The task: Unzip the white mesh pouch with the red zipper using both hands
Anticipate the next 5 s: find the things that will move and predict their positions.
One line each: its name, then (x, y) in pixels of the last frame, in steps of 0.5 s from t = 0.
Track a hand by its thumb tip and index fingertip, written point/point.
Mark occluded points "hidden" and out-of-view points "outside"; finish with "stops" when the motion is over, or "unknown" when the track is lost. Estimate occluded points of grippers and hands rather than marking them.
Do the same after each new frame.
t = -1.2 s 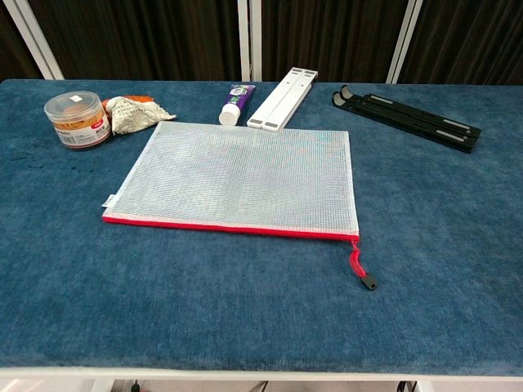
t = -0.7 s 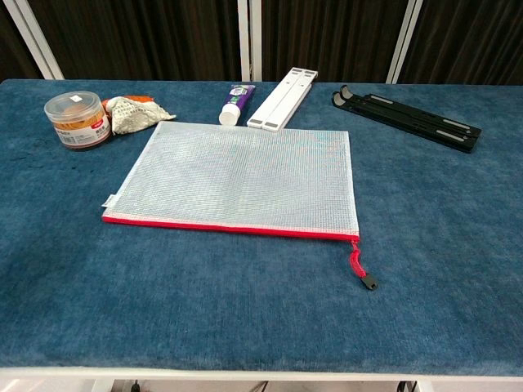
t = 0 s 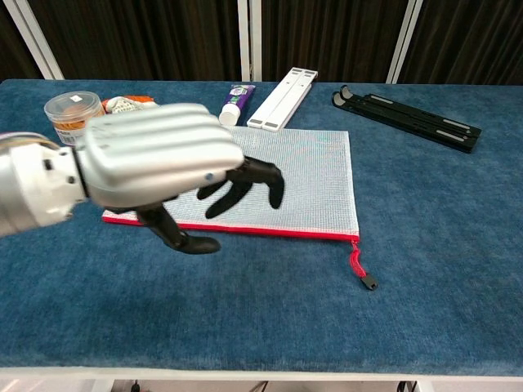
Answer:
white mesh pouch with red zipper: (242, 181) (242, 181) (242, 181) (242, 181) (242, 182) (241, 180) (232, 173) (219, 166) (221, 158) (233, 155) (240, 151)
left robot hand: (218, 246)/(275, 206) (305, 268)/(338, 245) (348, 277)/(367, 261) (348, 277)/(363, 263) (344, 273)/(354, 268) (340, 248)/(345, 255) (325, 172)/(332, 183) (312, 107)/(322, 122) (302, 62)/(312, 80) (299, 34)/(310, 56) (287, 34)/(298, 56)
right robot hand: outside outside outside outside outside outside outside (371, 163)/(329, 121) (315, 143)/(284, 110) (285, 132)/(263, 113) (273, 119)/(265, 104)

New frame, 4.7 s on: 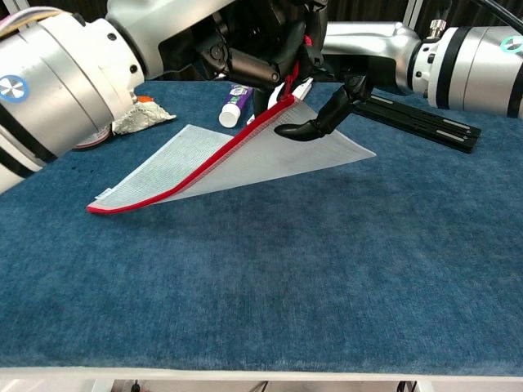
white mesh pouch with red zipper: (235, 154) (243, 149) (252, 124) (257, 115) (269, 98) (289, 87) (315, 91) (313, 118) (281, 177) (280, 199) (288, 210)
left robot hand: (300, 29)/(311, 51) (279, 38)/(290, 59) (235, 51)/(248, 71) (228, 60)/(240, 78) (215, 88)/(227, 105) (178, 130)/(187, 145) (114, 156)/(123, 165) (92, 168)/(114, 146) (34, 137)/(49, 61) outside outside
right robot hand: (275, 130)/(259, 114) (272, 111)/(270, 96) (276, 71)/(274, 56) (280, 56)/(282, 44) (293, 35)/(295, 23) (322, 13)/(324, 2) (348, 16)/(351, 4) (334, 61)/(335, 47) (357, 187)/(318, 149) outside outside

